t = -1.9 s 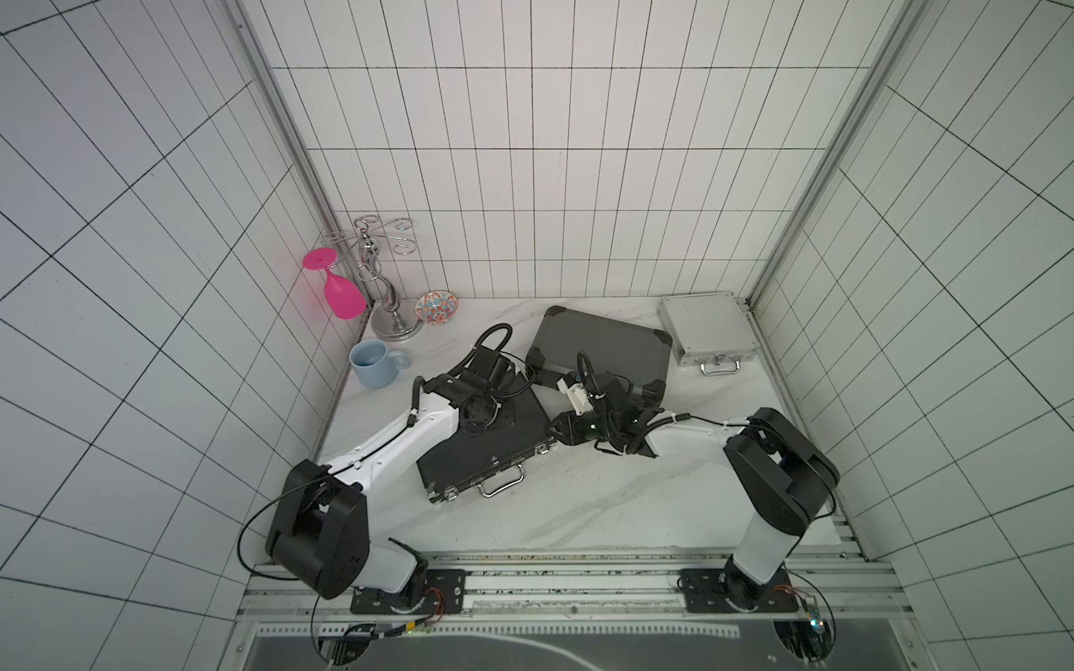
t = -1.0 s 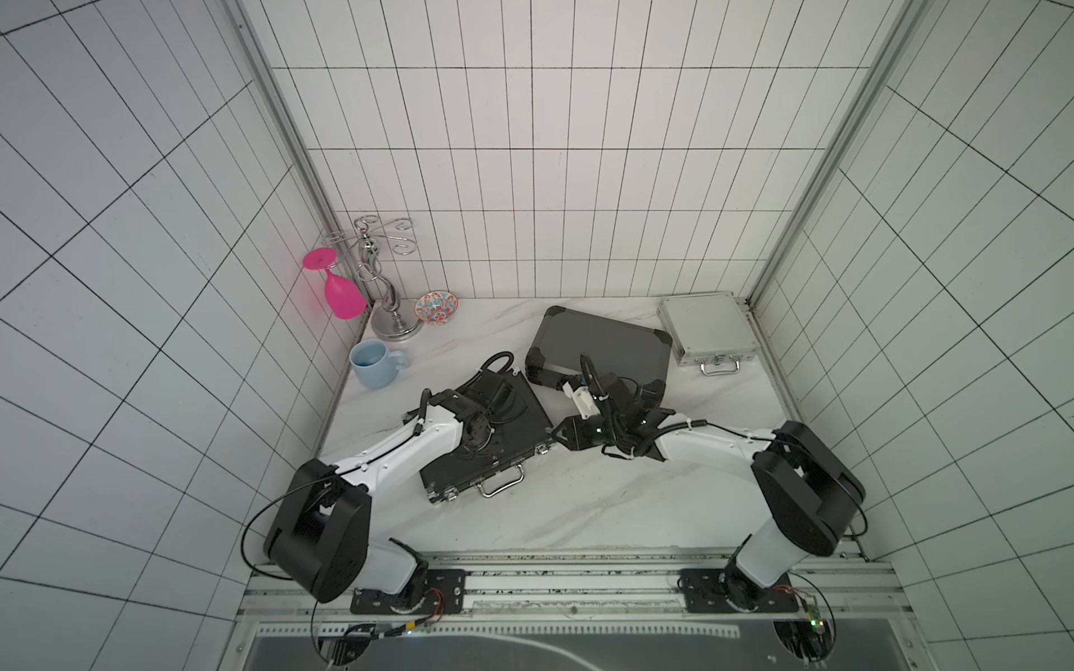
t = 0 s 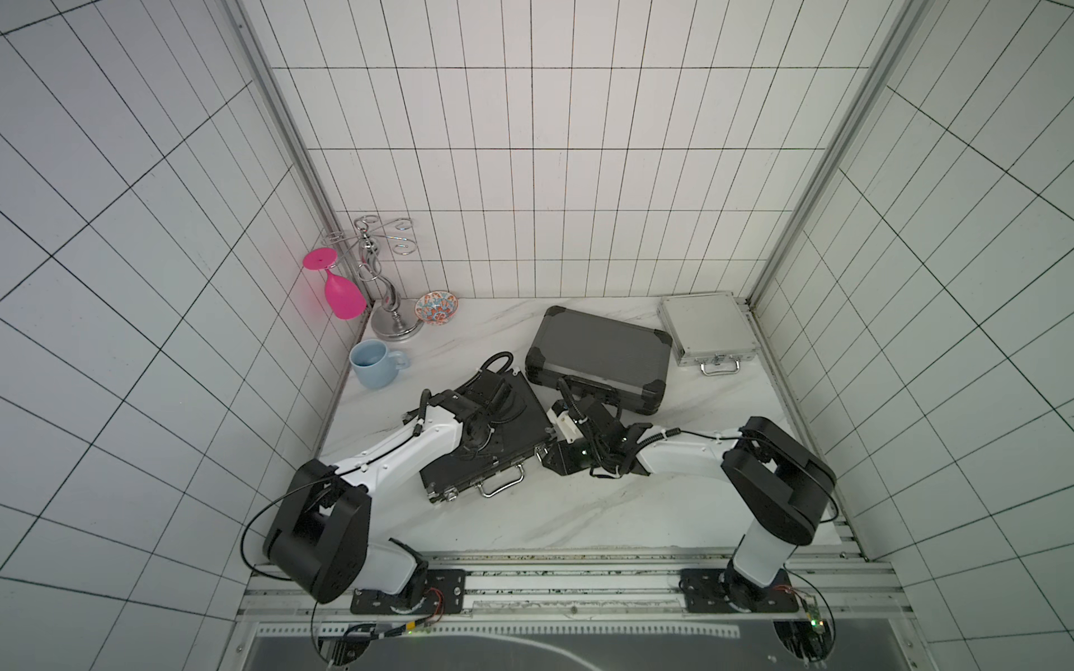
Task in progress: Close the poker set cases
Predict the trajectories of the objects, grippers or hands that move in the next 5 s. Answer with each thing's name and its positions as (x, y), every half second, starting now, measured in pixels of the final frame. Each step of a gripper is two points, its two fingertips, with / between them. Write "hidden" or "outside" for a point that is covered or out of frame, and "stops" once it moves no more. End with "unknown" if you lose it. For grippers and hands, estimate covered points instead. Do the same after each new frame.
left gripper: (482, 429)/(490, 434) (482, 429)/(490, 434) (483, 427)/(491, 432) (488, 424)/(496, 429) (512, 420)/(518, 426) (535, 416)/(540, 423) (535, 416)/(540, 423) (532, 418)/(537, 424) (530, 418)/(535, 424) (528, 417)/(533, 423) (508, 416)/(514, 422)
right gripper: (537, 456)/(539, 451) (537, 451)/(539, 446) (535, 447)/(537, 442) (535, 443)/(536, 438) (539, 441)/(541, 436) (544, 440)/(545, 434) (554, 441)/(555, 436) (544, 448)/(545, 443) (540, 445)/(542, 440) (542, 440)/(544, 435) (540, 430)/(541, 425)

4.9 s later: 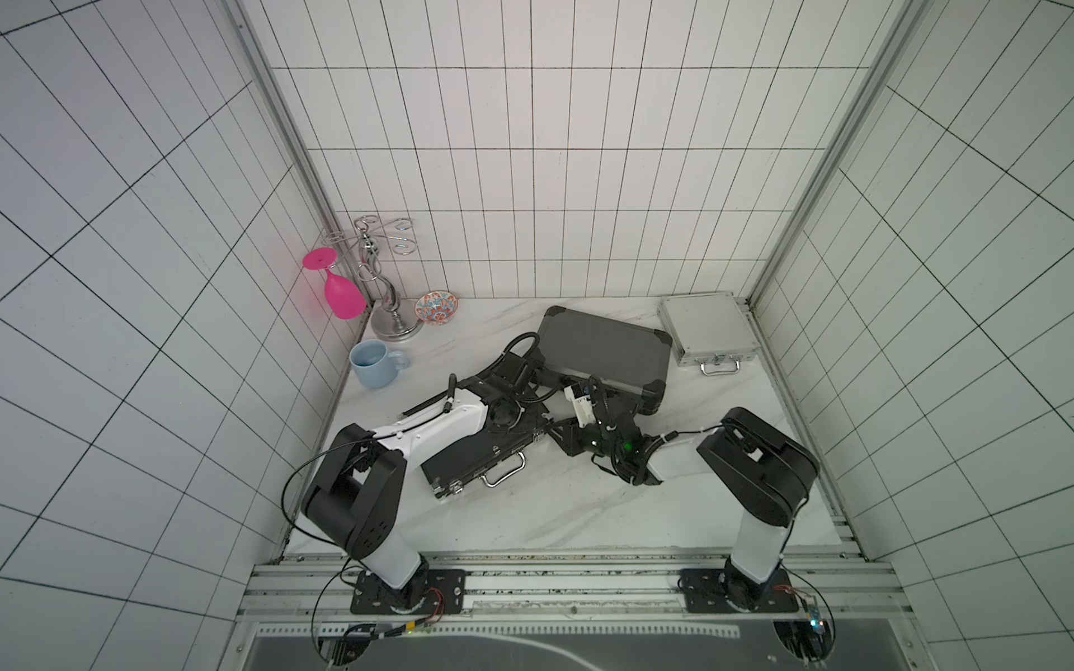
left gripper: (525, 413)/(530, 419) (440, 429)/(448, 434) (422, 457)/(430, 462) (414, 473)/(423, 478) stops
right gripper: (542, 428)/(544, 423) (530, 438)/(532, 433) (496, 461)/(496, 456) (469, 481)/(470, 476) (458, 492)/(460, 487) stops

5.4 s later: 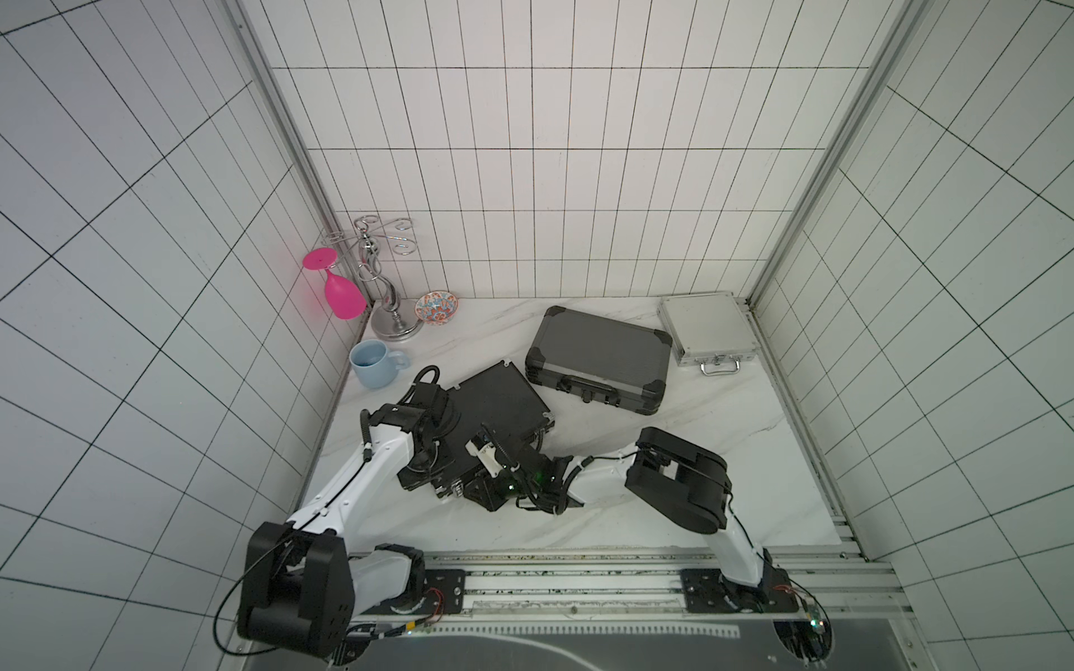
left gripper: (421, 468)/(430, 473) (421, 468)/(430, 473) (421, 468)/(430, 473) (425, 464)/(433, 469) (428, 460)/(437, 465) (448, 444)/(456, 449) (459, 438)/(467, 444) stops

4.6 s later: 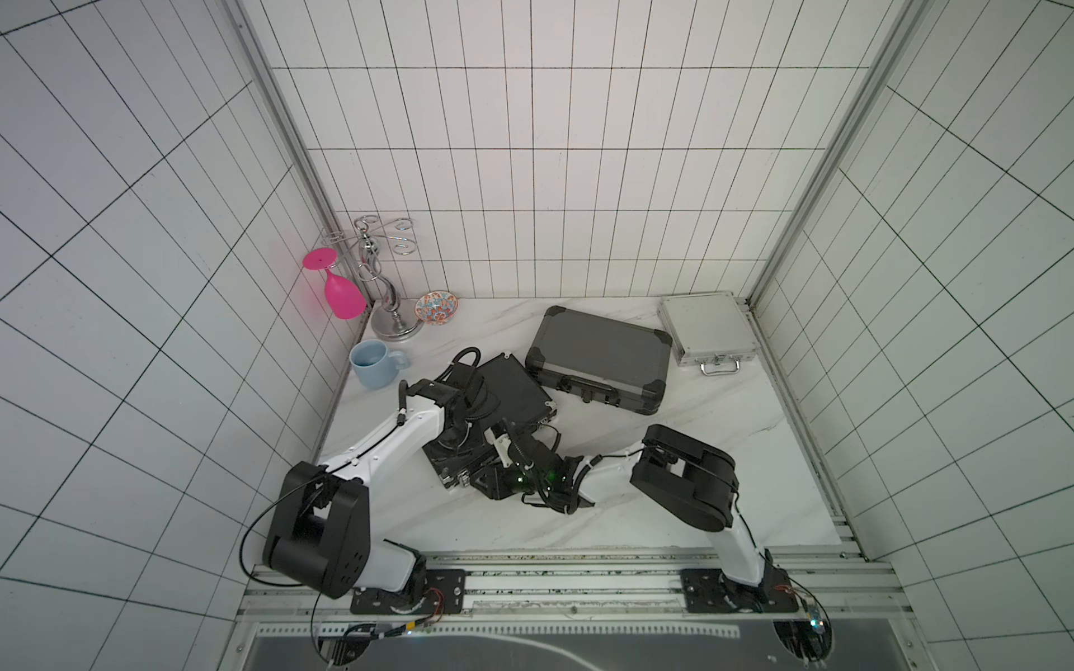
left gripper: (458, 441)/(467, 446) (458, 441)/(467, 446) (457, 441)/(466, 446) (456, 441)/(465, 446) (456, 441)/(464, 446) (453, 441)/(461, 446) (455, 428)/(463, 433) (459, 395)/(474, 403) (451, 388)/(472, 400) (442, 390)/(469, 402) (440, 390)/(469, 400)
right gripper: (467, 481)/(468, 476) (464, 482)/(466, 477) (463, 483)/(465, 478) (464, 484)/(466, 479) (465, 483)/(467, 478) (472, 479)/(473, 474) (505, 457)/(506, 451) (616, 397)/(623, 382) (682, 390)/(693, 370) (692, 400)/(702, 376) (689, 406)/(699, 380)

